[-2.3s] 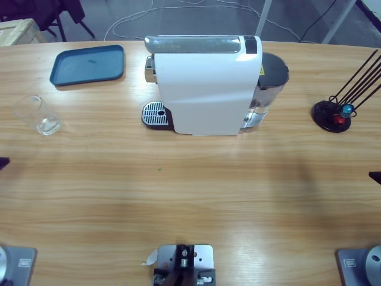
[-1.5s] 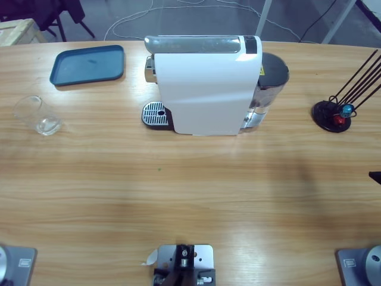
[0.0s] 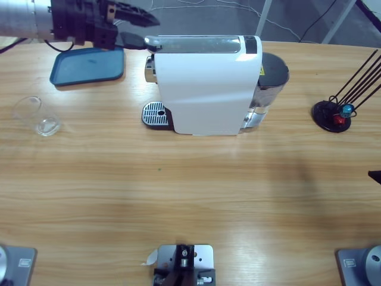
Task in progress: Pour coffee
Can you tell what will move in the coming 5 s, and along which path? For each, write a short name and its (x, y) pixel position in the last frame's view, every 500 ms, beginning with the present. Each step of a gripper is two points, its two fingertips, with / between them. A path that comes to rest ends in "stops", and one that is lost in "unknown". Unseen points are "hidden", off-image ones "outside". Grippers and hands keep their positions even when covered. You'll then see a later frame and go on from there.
silver coffee machine lever: (192, 44) (197, 26) (222, 17) (238, 15) stops
left gripper: (158, 47)/(160, 23) (166, 16)/(163, 7) outside (87, 125)/(54, 67) (73, 156)/(44, 107) (63, 177)/(35, 134) (60, 177)/(32, 136) (59, 176)/(31, 136) stops
right gripper: (368, 173)/(380, 137) (369, 172)/(380, 136) (372, 159)/(380, 126) (375, 128)/(380, 110) (353, 116)/(363, 110) (334, 116)/(349, 111) (329, 113)/(344, 108) (330, 111)/(344, 107) stops

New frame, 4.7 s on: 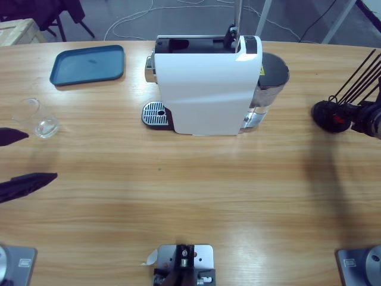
blue coffee capsule: hidden hidden hidden hidden (347, 110) (348, 110) (362, 100) (374, 83) (326, 60) (270, 35) (220, 20)
left gripper: (58, 174)/(29, 135) (57, 173)/(29, 135) (58, 175)/(29, 136) (57, 175)/(29, 137) (57, 175)/(28, 137) (56, 174)/(27, 137) (56, 173)/(28, 136) (57, 172)/(28, 134) (56, 171)/(27, 133) (54, 171)/(26, 133) (50, 171)/(22, 133)
right gripper: (332, 109)/(344, 107) (332, 109)/(344, 107) (332, 109)/(344, 107) (335, 110)/(346, 107) (337, 111)/(348, 107) (339, 111)/(348, 108) (354, 103)/(362, 98) (368, 87)/(375, 81) (322, 67)/(329, 55) (266, 46)/(274, 29) (217, 33)/(224, 12)

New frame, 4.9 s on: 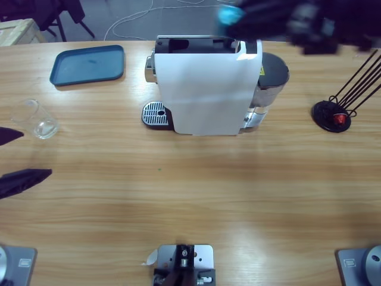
silver coffee machine lever: (238, 15) (238, 15) (238, 15) (238, 15) (238, 15) (238, 15) (229, 16) (205, 22) (193, 39) (192, 45) (192, 44)
blue coffee capsule: (229, 17) (195, 27) (170, 36) hidden hidden hidden hidden hidden hidden hidden hidden
left gripper: (52, 171)/(24, 133) (44, 170)/(16, 133) (37, 169)/(10, 132) (37, 168)/(9, 132) (35, 167)/(8, 131) (28, 167)/(2, 130) (25, 165)/(0, 129) (25, 164)/(0, 129) (25, 164)/(0, 128) outside outside
right gripper: (226, 31)/(233, 9) (195, 40)/(198, 20) (173, 49)/(172, 31) (170, 47)/(184, 21) (153, 45)/(180, 14) outside outside (174, 12)/(174, 0) (165, 27)/(152, 7) (199, 41)/(213, 14) (244, 84)/(279, 55)

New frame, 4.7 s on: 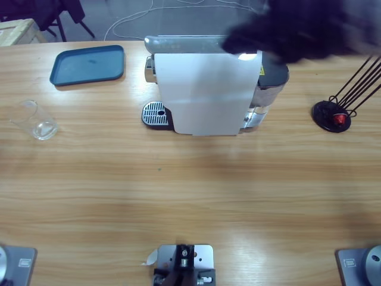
clear glass cup: (34, 119) (34, 120) (33, 120) (33, 120) (34, 120) (44, 117) (84, 108) (124, 99) (142, 97) (147, 102) (148, 104)
left gripper: outside outside (33, 112)/(6, 114) (45, 108)/(20, 108) (57, 111)/(29, 107) (64, 112)/(38, 106) (104, 112)/(83, 97) (143, 111)/(129, 88) (158, 108)/(146, 86) (164, 113)/(152, 89) (161, 115)/(149, 88)
right gripper: (222, 45)/(256, 17) (259, 110)/(294, 81) (286, 161)/(322, 131) (275, 157)/(311, 131) (269, 160)/(304, 135) (269, 160)/(303, 135) (281, 159)/(316, 130) (293, 157)/(328, 125) (296, 158)/(332, 126) stops

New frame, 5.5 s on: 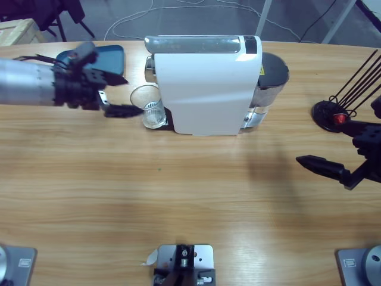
left gripper: (144, 111)/(128, 82) (84, 112)/(56, 94) (75, 130)/(49, 101) (80, 135)/(54, 105) (85, 133)/(58, 103) (86, 132)/(60, 103) (87, 132)/(61, 103) (88, 133)/(62, 104) (88, 136)/(62, 107) stops
right gripper: (296, 159)/(335, 126) (304, 111)/(348, 81) outside outside (248, 24)/(251, 22) (245, 32)/(248, 30) (252, 36)/(255, 34) (259, 37)/(262, 33) (263, 38)/(266, 34) (259, 25)/(262, 21) (259, 26)/(262, 22)

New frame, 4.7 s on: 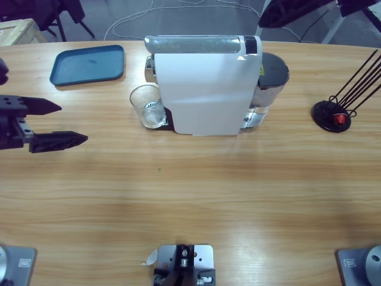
left gripper: (88, 138)/(62, 108) (89, 135)/(63, 105) (89, 131)/(63, 102) (90, 130)/(63, 101) (90, 133)/(64, 104) (89, 139)/(63, 110) (91, 141)/(67, 111) (91, 139)/(67, 109) (91, 138)/(67, 107) (93, 132)/(69, 99) (111, 122)/(90, 86)
right gripper: (259, 25)/(262, 21) (260, 26)/(263, 23) (281, 77)/(305, 58) (299, 114)/(337, 85) (310, 129)/(349, 98) (311, 157)/(345, 125) (305, 160)/(338, 127) (306, 158)/(340, 127) (307, 156)/(342, 126) stops

